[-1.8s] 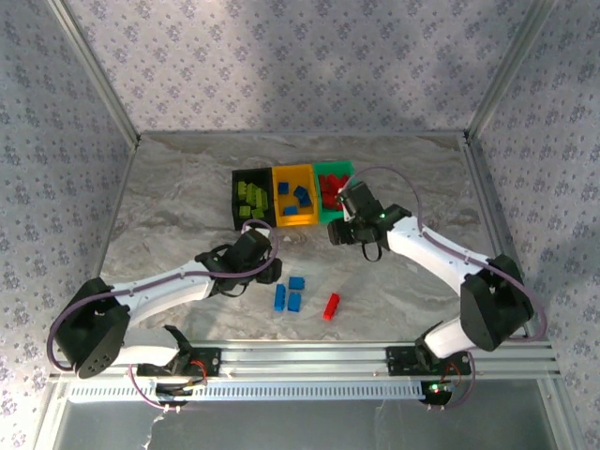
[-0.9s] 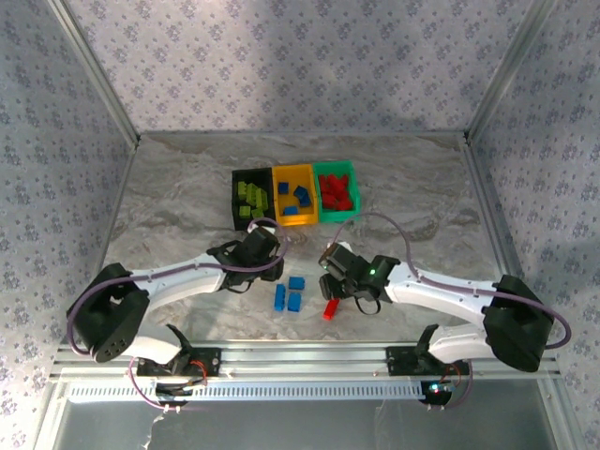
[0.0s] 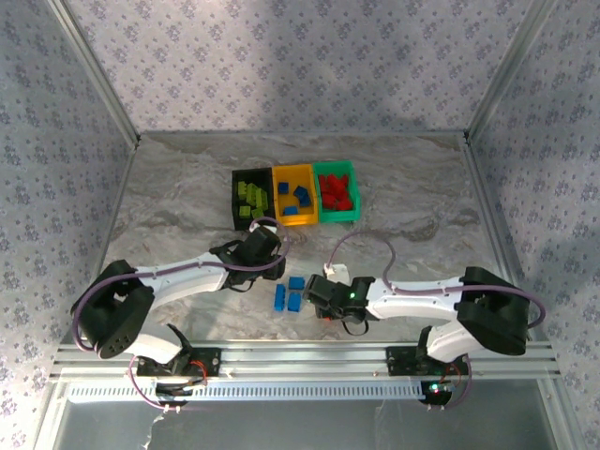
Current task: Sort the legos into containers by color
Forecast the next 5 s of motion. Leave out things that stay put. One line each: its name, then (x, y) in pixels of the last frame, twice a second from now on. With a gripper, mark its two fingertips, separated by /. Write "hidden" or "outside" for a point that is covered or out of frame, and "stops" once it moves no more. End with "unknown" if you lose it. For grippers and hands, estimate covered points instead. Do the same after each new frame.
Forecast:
red lego brick: (331, 307) hidden hidden (355, 255) (350, 241) (342, 218) (334, 195) stops
long blue lego brick: (279, 297) (279, 297) (279, 297) (279, 297) (279, 297) (279, 297) (279, 297) (279, 297) (279, 297) (280, 295) (283, 284)
robot's left gripper: (263, 261)/(279, 264) (263, 261)/(279, 264) (264, 261)/(280, 263) (263, 259)/(280, 261) (263, 261)/(280, 263) (257, 264)/(274, 265) (256, 266)/(273, 267) (258, 270)/(276, 271) (261, 275)/(278, 277) (264, 282)/(281, 285) (273, 289)/(288, 292)
robot's right gripper: (323, 304)/(340, 303) (324, 307)/(339, 305) (326, 302)/(335, 301) (335, 276)/(342, 276) (353, 222)/(360, 223) (332, 183)/(338, 183) (328, 182)/(335, 182) (328, 189)/(339, 188) (337, 216)/(348, 214) (345, 236)/(356, 233) (344, 237)/(355, 234)

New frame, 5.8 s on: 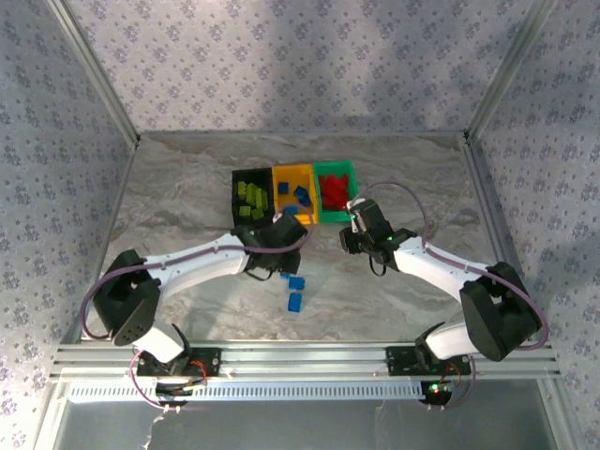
long blue lego brick: (287, 266) (288, 206) (290, 195) hidden hidden (283, 198) (283, 198) (283, 198) (283, 198) (283, 198) hidden
robot's left gripper: (286, 261)/(292, 262) (287, 197)/(293, 197) (286, 179)/(297, 181) (279, 195)/(296, 199) (287, 240)/(304, 246) (286, 291)/(303, 298) (286, 299)/(300, 303) (290, 298)/(299, 301) (301, 275)/(310, 278) (304, 227)/(313, 229) (293, 205)/(302, 207)

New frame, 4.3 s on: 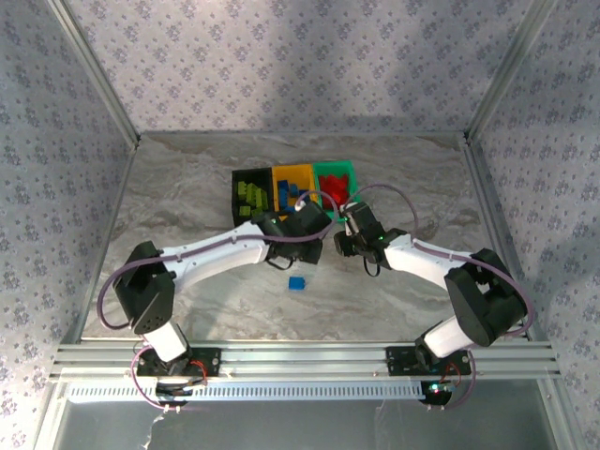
robot's left gripper: (304, 248)/(313, 251) (299, 212)/(309, 214) (291, 193)/(300, 194) (295, 179)/(304, 180) (292, 176)/(310, 178) (303, 196)/(322, 202) (297, 229)/(317, 234) (276, 261)/(296, 266) (280, 279)/(300, 284) (283, 285)/(305, 291) (289, 285)/(306, 290)

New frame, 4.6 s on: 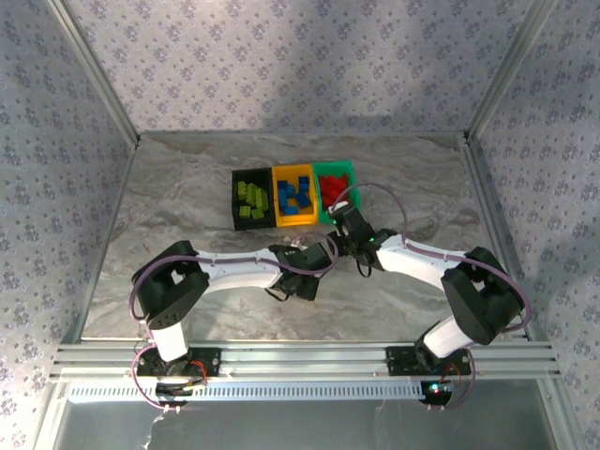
robot's left gripper: (286, 284)/(308, 290) (290, 285)/(305, 289) (289, 284)/(301, 287) (286, 268)/(297, 270) (277, 216)/(288, 217) (283, 188)/(294, 187) (293, 177)/(304, 176) (287, 179)/(306, 179) (282, 188)/(302, 191) (232, 217)/(253, 218) (183, 235)/(204, 228)
robot's right gripper: (333, 239)/(345, 234) (335, 236)/(346, 232) (335, 236)/(347, 232) (335, 236)/(347, 232) (335, 236)/(346, 233) (335, 237)/(347, 233) (334, 237)/(346, 233) (334, 237)/(346, 233) (337, 237)/(349, 233) (356, 229)/(370, 227) (396, 210)/(417, 213)

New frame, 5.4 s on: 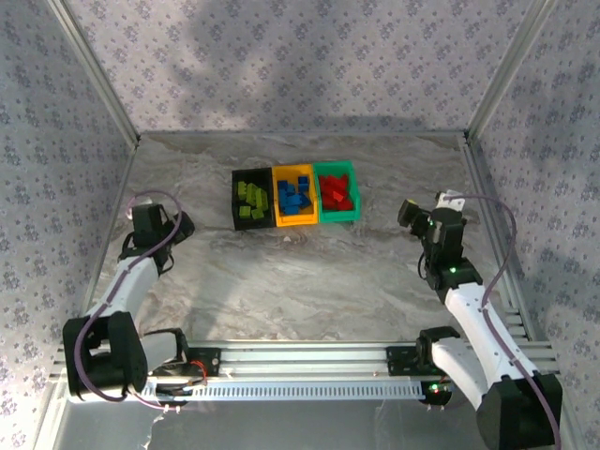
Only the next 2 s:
robot's left gripper: (156, 239)/(182, 222) (141, 242)/(169, 223) (140, 239)/(170, 222) (165, 217)/(198, 212) (175, 223)/(206, 221)
robot's right gripper: (412, 203)/(445, 213) (427, 211)/(460, 224) (407, 214)/(441, 218) (398, 218)/(430, 219) (398, 218)/(430, 219)

